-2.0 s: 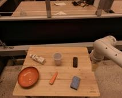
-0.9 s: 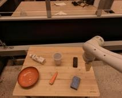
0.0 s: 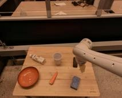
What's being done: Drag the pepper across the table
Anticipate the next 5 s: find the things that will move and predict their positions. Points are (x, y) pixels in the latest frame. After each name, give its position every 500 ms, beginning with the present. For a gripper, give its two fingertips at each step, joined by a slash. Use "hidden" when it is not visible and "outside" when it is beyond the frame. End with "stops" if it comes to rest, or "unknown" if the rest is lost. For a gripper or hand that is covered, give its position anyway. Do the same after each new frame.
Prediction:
robot's right gripper: (82, 72)/(76, 59) (79, 73)/(72, 60) (76, 74)/(68, 62) (73, 75)/(64, 64) (70, 76)/(60, 66) (67, 76)/(57, 67) (65, 77)/(54, 69) (64, 77)/(53, 70) (63, 78)/(52, 71) (63, 78)/(51, 71) (62, 78)/(52, 72)

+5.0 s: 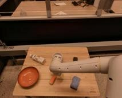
orange pepper: (54, 78) (54, 78) (54, 78) (54, 78) (54, 78) (54, 78) (54, 79) (56, 79) (59, 79) (61, 78) (64, 78)
robot's right gripper: (62, 78)/(52, 72) (62, 78)/(52, 72) (62, 78)/(52, 72) (62, 78)/(52, 73) (62, 78)/(52, 73) (61, 78)/(53, 74) (60, 77)/(54, 74) (61, 76)/(57, 74) (63, 76)/(60, 74) (64, 76)/(62, 74) (67, 75)/(65, 74)

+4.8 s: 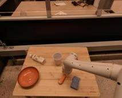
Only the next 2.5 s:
orange pepper: (63, 78) (66, 78) (69, 77) (72, 77) (75, 76) (75, 76)
robot's right gripper: (66, 76)/(64, 74) (69, 75)/(68, 74) (73, 75)/(71, 73) (75, 75)/(74, 73) (78, 74)/(77, 73) (78, 74)/(77, 73)

